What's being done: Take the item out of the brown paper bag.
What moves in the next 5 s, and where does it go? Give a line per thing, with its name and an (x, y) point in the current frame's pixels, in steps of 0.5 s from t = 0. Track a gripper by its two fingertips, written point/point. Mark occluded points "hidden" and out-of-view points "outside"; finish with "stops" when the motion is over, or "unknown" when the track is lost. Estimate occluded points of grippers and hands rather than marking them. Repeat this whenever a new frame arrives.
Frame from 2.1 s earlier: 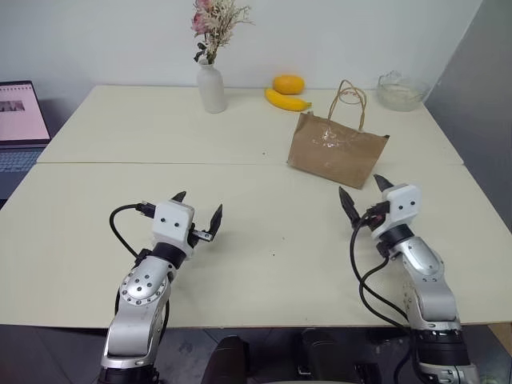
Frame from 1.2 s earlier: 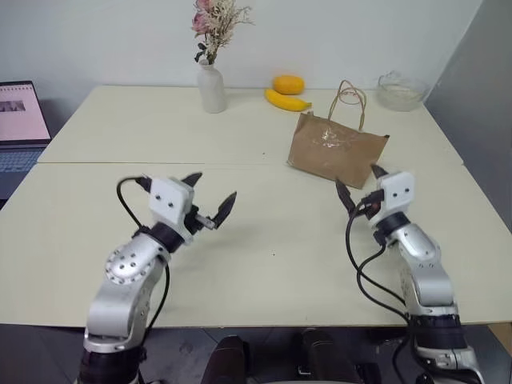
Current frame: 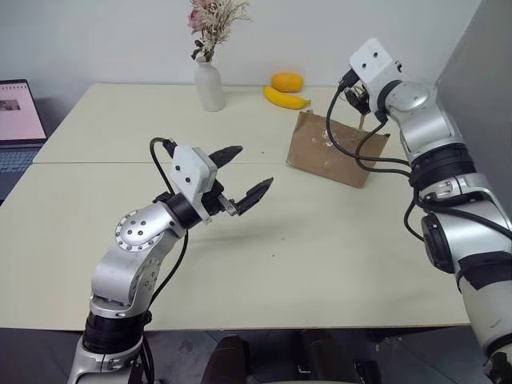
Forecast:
brown paper bag: (337, 149) (337, 149) (326, 142) (286, 141) (278, 149) (279, 152) (282, 153) (285, 154) stops
left gripper: (243, 147)/(274, 178) (245, 152)/(275, 182) (204, 177)/(240, 198) (177, 183)/(216, 201) (171, 175)/(214, 192) (173, 175)/(215, 192) (177, 169)/(218, 189) (187, 155)/(224, 175) (219, 120)/(237, 131) (248, 120)/(257, 130) (267, 158)/(271, 170)
right gripper: (346, 91)/(366, 84) (352, 92)/(357, 90) (334, 75)/(338, 73) (294, 70)/(299, 68) (279, 83)/(284, 81) (280, 89)/(286, 86) (282, 103)/(297, 96) (286, 129)/(312, 116) (304, 172)/(332, 154) (314, 201)/(342, 180) (325, 218)/(351, 194)

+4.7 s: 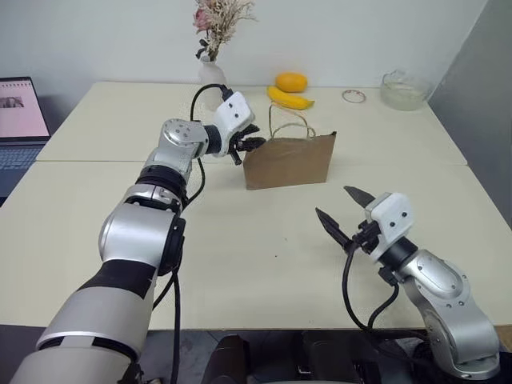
brown paper bag: (290, 159) (286, 154) (289, 154) (292, 159) (300, 171) (310, 190) (313, 202) (311, 201) (310, 201) (310, 200) (310, 196)
left gripper: (259, 129)/(266, 141) (272, 178)/(274, 190) (256, 144)/(261, 153) (254, 133)/(259, 141) (273, 164)/(276, 175) (290, 202)/(289, 216) (281, 207)/(271, 249) (308, 220)/(295, 257) (331, 227)/(315, 262) (339, 230)/(328, 252) (335, 220)/(332, 225)
right gripper: (315, 208)/(344, 186) (332, 224)/(355, 198) (325, 215)/(350, 189) (322, 216)/(346, 189) (331, 244)/(351, 214) (370, 291)/(381, 255) (349, 269)/(358, 232) (346, 277)/(358, 242) (344, 285)/(359, 252) (343, 290)/(358, 256) (336, 283)/(351, 250)

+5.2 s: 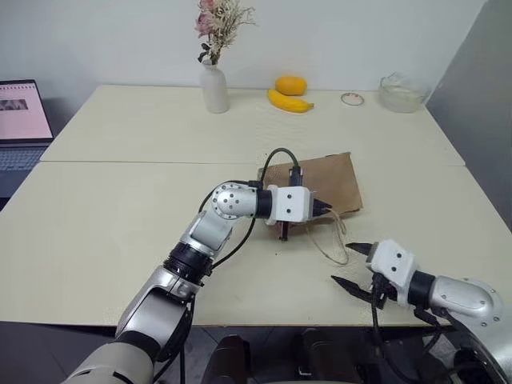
brown paper bag: (310, 192) (308, 184) (305, 182) (295, 188) (285, 193) (282, 195) (283, 194) (285, 193) (287, 189) (286, 186) (297, 206)
ketchup bottle: hidden hidden hidden hidden hidden hidden hidden hidden (281, 197) (279, 198) (287, 206)
left gripper: (332, 206)/(330, 211) (326, 181)/(325, 186) (318, 154)/(316, 158) (315, 170)/(314, 173) (313, 185)/(313, 189) (320, 188)/(320, 192) (321, 174)/(320, 178) (309, 153)/(309, 157) (296, 128)/(296, 132) (298, 113)/(297, 117) (314, 143)/(313, 147)
right gripper: (331, 276)/(345, 245) (322, 261)/(323, 258) (319, 258)/(320, 255) (330, 257)/(334, 242) (340, 256)/(348, 229) (340, 237)/(350, 204) (331, 230)/(336, 204) (321, 242)/(323, 235) (301, 261)/(302, 257) (293, 263)/(294, 260) (308, 291)/(310, 254)

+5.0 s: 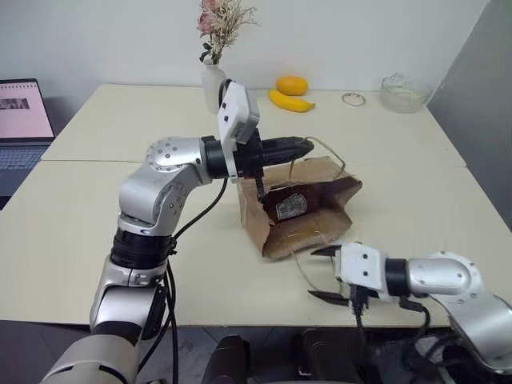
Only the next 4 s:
brown paper bag: (297, 206) (295, 206) (294, 203) (294, 204) (290, 193) (288, 191) (286, 190) (284, 188) (282, 186)
ketchup bottle: (287, 206) (286, 206) (285, 206) (285, 206) (290, 198) (298, 146) (327, 142) (352, 171) (376, 201)
left gripper: (314, 143)/(313, 147) (310, 141)/(309, 145) (302, 134)/(302, 138) (302, 132)/(301, 136) (290, 130)/(289, 134) (275, 130)/(275, 134) (274, 128)/(275, 133) (270, 126)/(273, 132) (266, 125)/(270, 131)
right gripper: (308, 291)/(310, 254) (305, 242)/(315, 200) (269, 218)/(274, 194) (272, 216)/(274, 196) (286, 211)/(287, 187) (294, 186)/(304, 133) (312, 177)/(328, 130) (322, 196)/(341, 154) (331, 215)/(353, 178)

